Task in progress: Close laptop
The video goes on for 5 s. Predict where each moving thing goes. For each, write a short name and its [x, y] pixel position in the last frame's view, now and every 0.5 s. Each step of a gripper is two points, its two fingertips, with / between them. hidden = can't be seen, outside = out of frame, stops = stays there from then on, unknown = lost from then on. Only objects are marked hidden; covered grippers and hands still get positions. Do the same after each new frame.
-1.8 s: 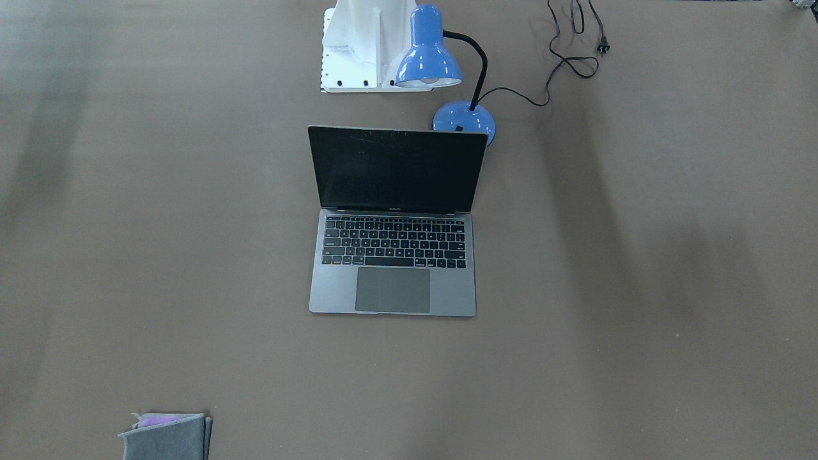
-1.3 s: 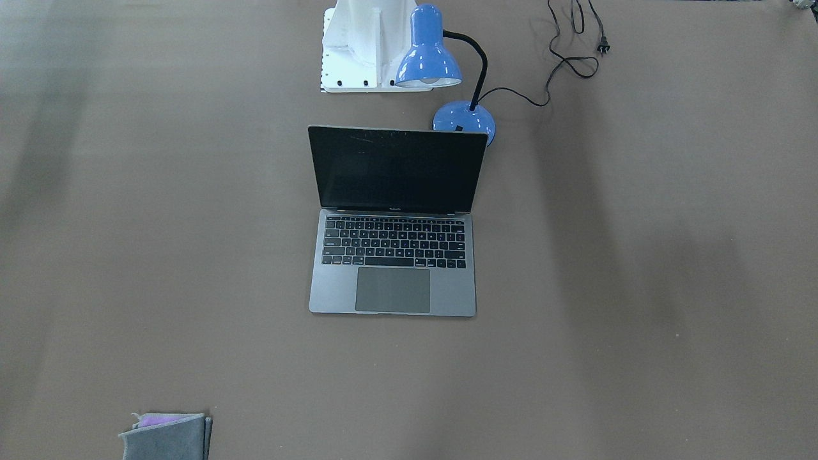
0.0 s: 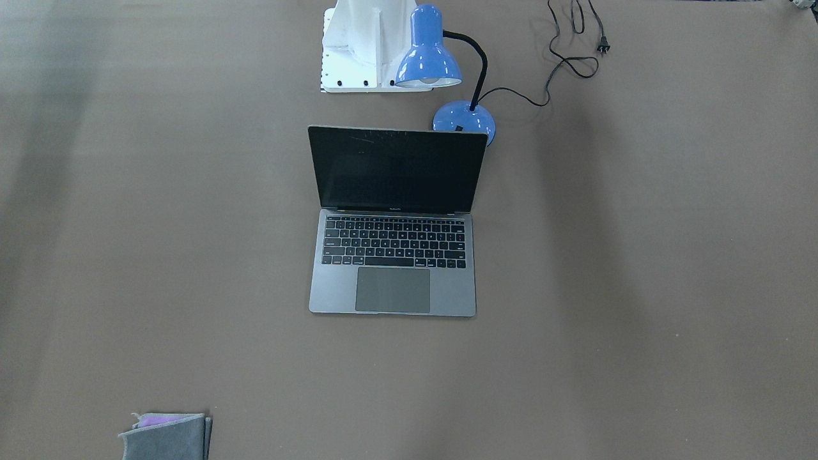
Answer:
silver laptop: [395, 220] [395, 220] [395, 220] [395, 220] [395, 220] [395, 220] [395, 220] [395, 220] [395, 225] [395, 238] [394, 263]
robot's left gripper: outside outside/[778, 139] [717, 173]/[681, 142] [630, 158]/[605, 129] [543, 143]/[541, 141] [491, 138]/[491, 138] [468, 139]/[468, 139] [461, 137]/[461, 137] [462, 146]/[462, 146] [464, 169]/[464, 169] [463, 211]/[463, 211]
robot's right gripper: outside outside [108, 136]/[69, 154] [209, 109]/[185, 122] [259, 102]/[259, 102] [308, 104]/[308, 104] [325, 107]/[325, 107] [321, 122]/[321, 122] [321, 138]/[321, 138] [321, 161]/[321, 161] [312, 199]/[312, 199]

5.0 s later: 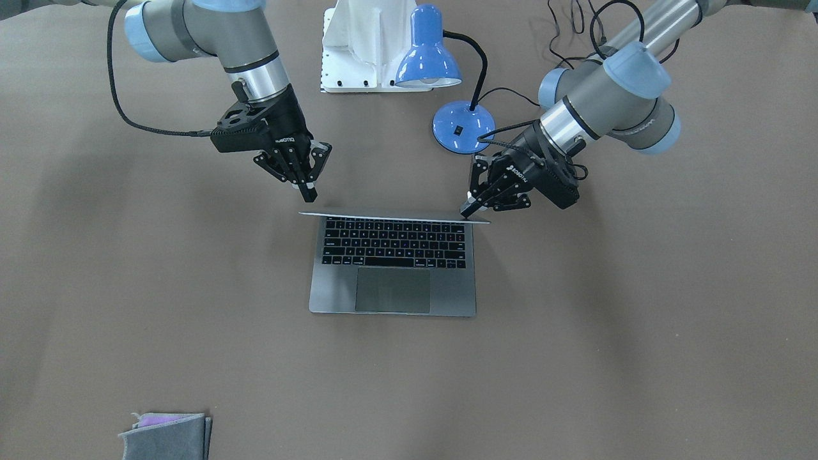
robot's left gripper: [463, 212]/[463, 212] [466, 260]/[466, 260] [475, 285]/[475, 285] [463, 274]/[463, 274] [491, 246]/[486, 244] [619, 222]/[579, 206] outside/[773, 196] outside outside outside outside
robot's right gripper: [312, 200]/[312, 200] [316, 233]/[316, 233] [324, 256]/[324, 256] [328, 253]/[328, 253] [316, 240]/[315, 240] [261, 213]/[233, 210] [137, 189]/[79, 185] outside outside outside outside

